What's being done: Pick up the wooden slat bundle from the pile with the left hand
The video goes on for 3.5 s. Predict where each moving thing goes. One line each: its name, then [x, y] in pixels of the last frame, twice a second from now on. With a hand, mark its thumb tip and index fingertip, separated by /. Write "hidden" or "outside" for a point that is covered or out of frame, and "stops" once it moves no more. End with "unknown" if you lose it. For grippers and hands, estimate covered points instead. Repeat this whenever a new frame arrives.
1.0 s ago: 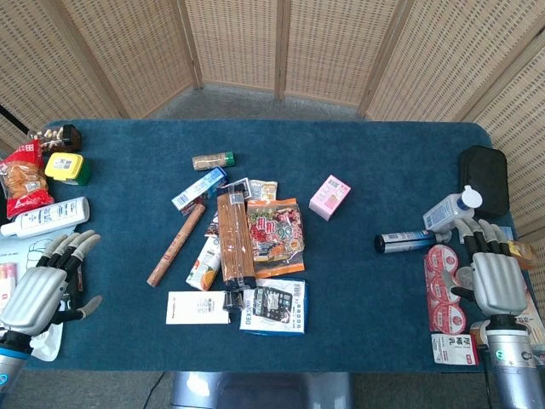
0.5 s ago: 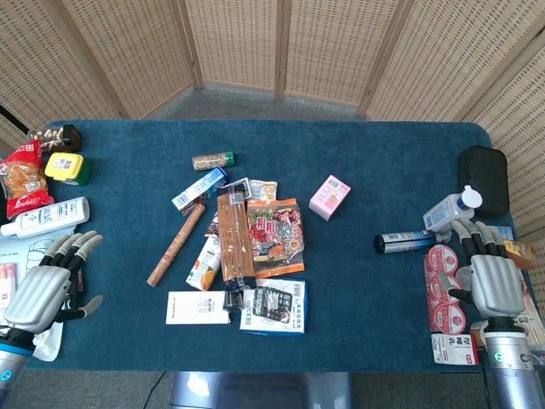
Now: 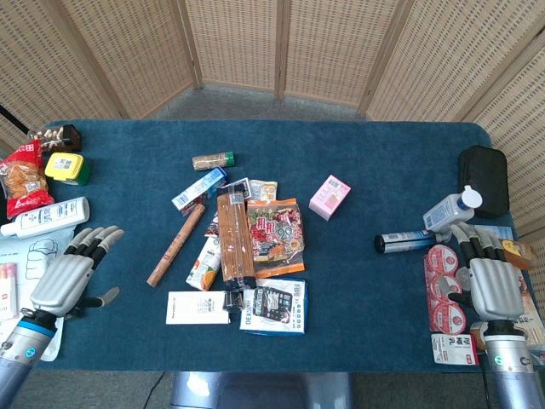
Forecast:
wooden slat bundle: [236, 238] [236, 238] [236, 238] [236, 238] [241, 238] [229, 234] [215, 222] [206, 214]
left robot hand: [118, 290]/[123, 232] [145, 290]/[163, 238] [192, 273]/[221, 230] [210, 273]/[243, 235] [225, 266]/[253, 237] [216, 258]/[235, 230] [201, 242]/[213, 208] [192, 233]/[198, 193]
right robot hand: [440, 278]/[451, 226] [442, 281]/[453, 228] [451, 282]/[469, 231] [463, 288]/[483, 235] [466, 289]/[485, 237] [463, 288]/[482, 236] [457, 287]/[476, 235] [453, 287]/[473, 234]

